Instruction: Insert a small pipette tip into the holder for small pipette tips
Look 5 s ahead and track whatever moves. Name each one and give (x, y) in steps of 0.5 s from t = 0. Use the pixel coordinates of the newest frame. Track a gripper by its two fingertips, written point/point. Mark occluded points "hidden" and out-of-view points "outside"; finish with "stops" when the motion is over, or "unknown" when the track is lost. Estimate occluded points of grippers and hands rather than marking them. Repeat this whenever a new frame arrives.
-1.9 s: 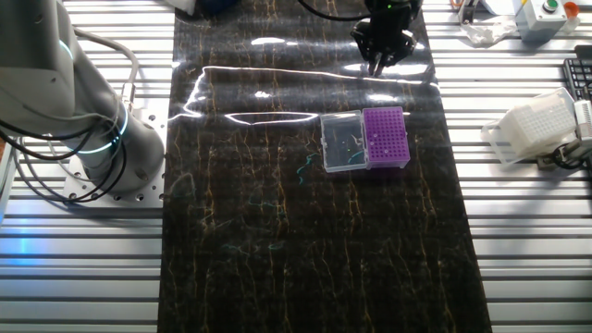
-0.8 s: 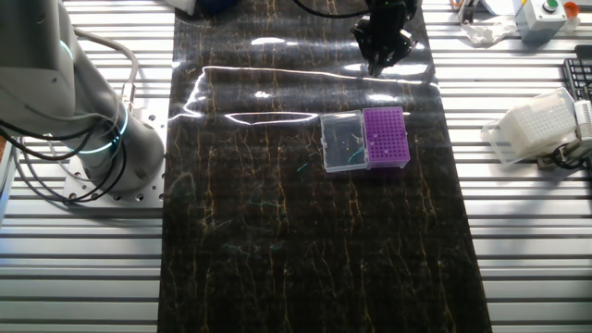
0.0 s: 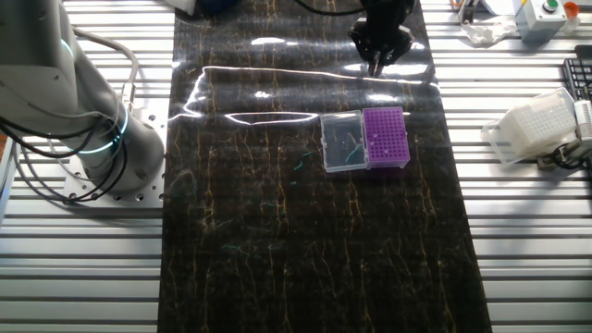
small clear pipette tip: (373, 79) (370, 92) (365, 104) (364, 121) (367, 129) (369, 134) (372, 134) stops
gripper: (374, 78)/(375, 78) (371, 90)/(372, 90) (364, 103)/(366, 103) (365, 119)/(367, 119) (368, 127)/(369, 127) (370, 132)/(372, 132) stops

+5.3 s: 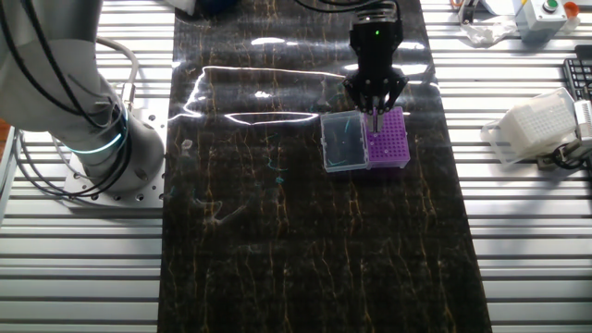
small clear pipette tip: (375, 135) (376, 136) (376, 137) (376, 143) (377, 147) (375, 152) stops
gripper: (375, 131)/(377, 131) (375, 132)/(377, 132) (376, 133)/(377, 133) (376, 140)/(378, 140) (377, 144)/(378, 144) (375, 151)/(377, 151) (376, 152)/(378, 152) (376, 153)/(378, 152) (376, 149)/(377, 149) (376, 150)/(377, 149) (370, 147)/(384, 146)

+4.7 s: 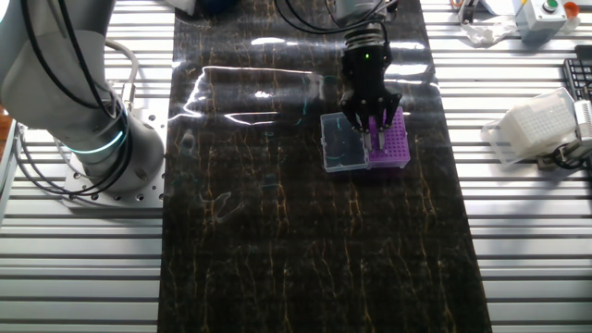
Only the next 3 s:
gripper: (374, 150)/(379, 149) (367, 146)/(385, 144) (372, 140)/(372, 140) (367, 132)/(367, 132) (363, 127)/(363, 127) (361, 124)/(361, 124) (360, 120)/(360, 120)

